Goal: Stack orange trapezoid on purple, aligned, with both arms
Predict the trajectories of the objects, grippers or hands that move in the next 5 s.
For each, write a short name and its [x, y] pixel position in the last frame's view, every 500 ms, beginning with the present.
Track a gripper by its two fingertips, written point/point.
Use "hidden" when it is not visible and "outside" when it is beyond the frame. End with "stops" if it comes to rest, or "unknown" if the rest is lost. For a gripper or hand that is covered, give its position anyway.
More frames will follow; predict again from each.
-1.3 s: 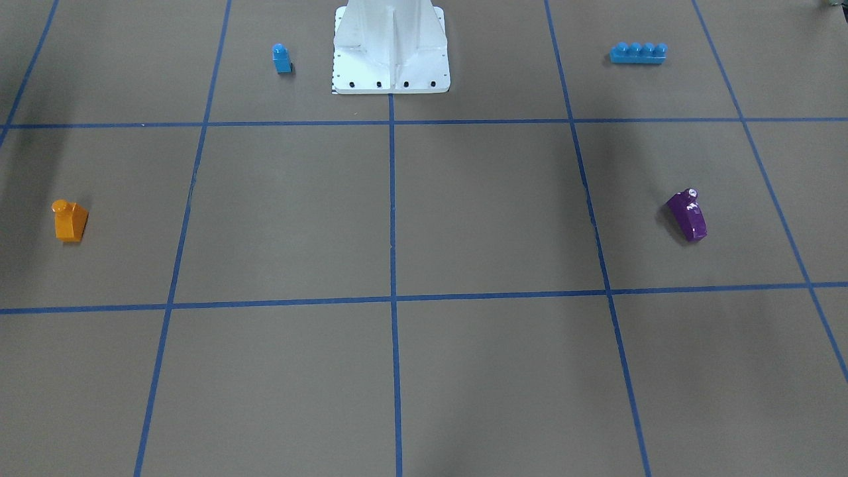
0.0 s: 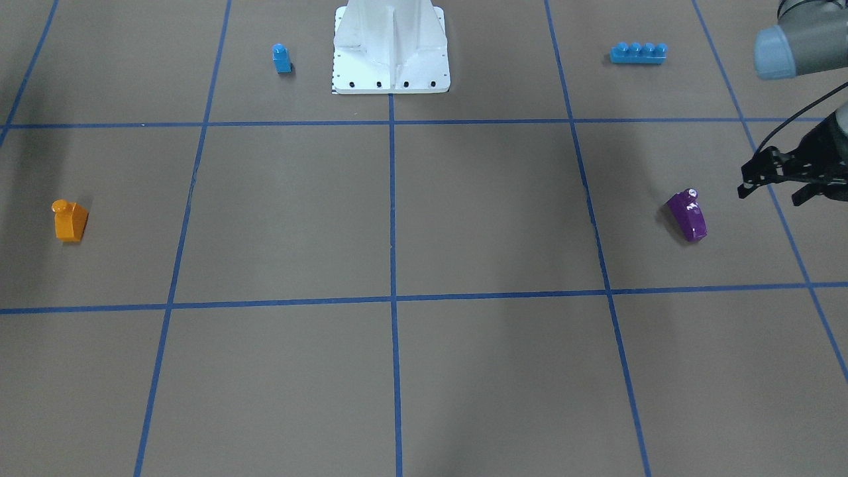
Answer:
purple trapezoid block: [686, 215] [686, 215] [686, 215] [687, 215] [660, 216] [611, 215] [538, 221] [460, 228] [382, 235] [391, 251] [394, 255]
robot's left gripper: [794, 203]/[743, 196] [721, 200]/[676, 201] [712, 203]/[669, 207] [705, 210]/[673, 213] [684, 213]/[668, 214] [629, 214]/[611, 209] [491, 195]/[476, 184] [396, 204]/[382, 193] [392, 235]/[379, 225] [408, 251]/[395, 242] [409, 257]/[396, 246]
robot's right gripper: outside outside outside outside outside outside outside outside outside [2, 232]/outside [7, 233]/outside

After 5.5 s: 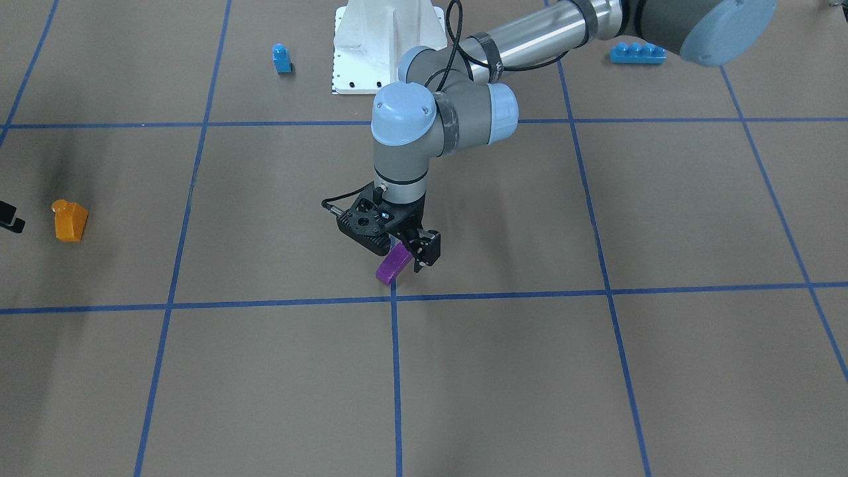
orange trapezoid block: [70, 221] [70, 221] [70, 221] [70, 221] [70, 221] [72, 222] [93, 227] [114, 233] [157, 237] [275, 238] [370, 239]
robot's left gripper: [415, 268]/[379, 245] [430, 282]/[385, 257] [436, 285]/[389, 259] [436, 284]/[389, 258] [437, 284]/[390, 258] [437, 284]/[391, 258] [436, 283]/[390, 257] [461, 289]/[411, 263] [576, 301]/[522, 274] [696, 273]/[639, 249] [748, 251]/[692, 233]
robot's right gripper: [19, 234]/outside [65, 236]/[15, 234] [89, 229]/[41, 227] [88, 220]/[41, 217] [91, 222]/[57, 220] [90, 223]/[59, 221] [87, 223]/[59, 222] [89, 223]/[71, 223] [181, 240]/[164, 237] [309, 236]/[291, 229] [391, 243]/[375, 234]

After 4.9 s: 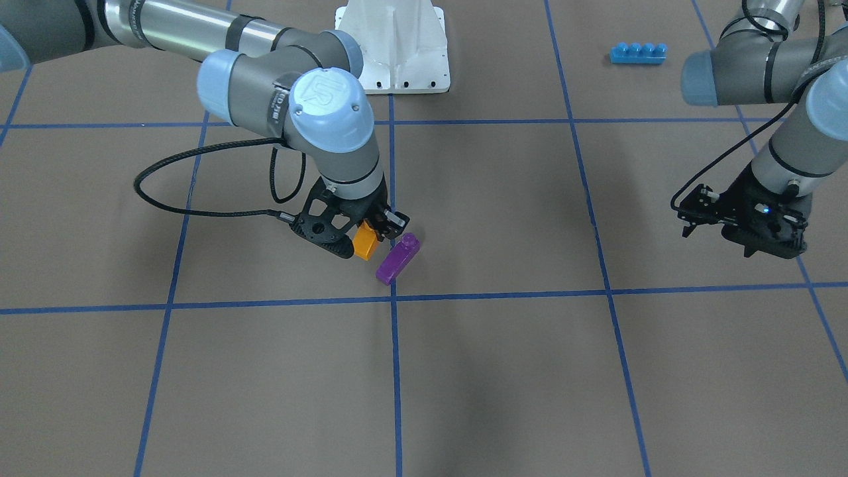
orange trapezoid block: [367, 238] [379, 240] [391, 241] [401, 242] stops
robot's left gripper: [742, 254]/[685, 235] [753, 248]/[697, 231] [752, 248]/[696, 231] [751, 248]/[695, 231] [751, 248]/[695, 231] [750, 249]/[694, 231] [750, 249]/[693, 232] [749, 249]/[693, 232] [749, 249]/[692, 232] [751, 248]/[695, 231] [797, 238]/[737, 222]
robot's right gripper: [380, 241]/[363, 233] [412, 244]/[397, 235] [420, 248]/[406, 237] [416, 251]/[403, 239] [415, 250]/[402, 239] [414, 252]/[401, 241] [411, 254]/[398, 243] [411, 257]/[398, 246] [423, 258]/[395, 236] [414, 228]/[371, 201] [235, 206]/[178, 190]

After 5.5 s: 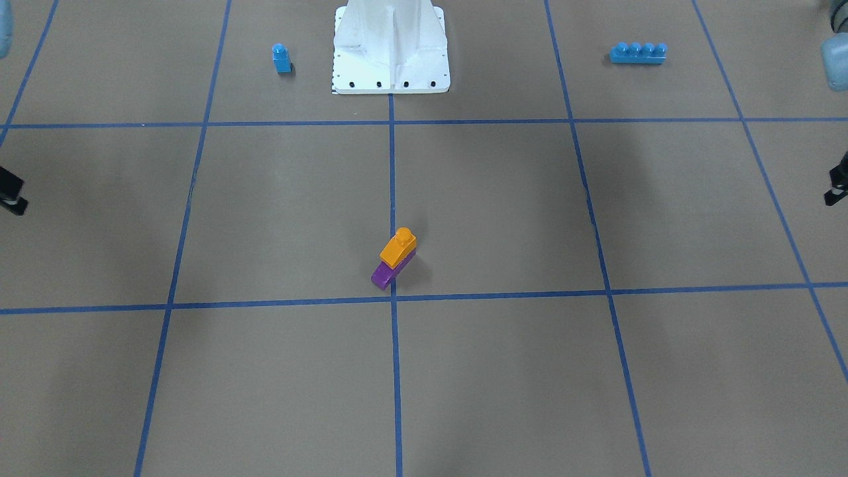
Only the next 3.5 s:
robot's left gripper: outside/[825, 203] outside outside outside outside stops
robot's right gripper: [22, 215]/outside outside outside outside outside outside outside outside

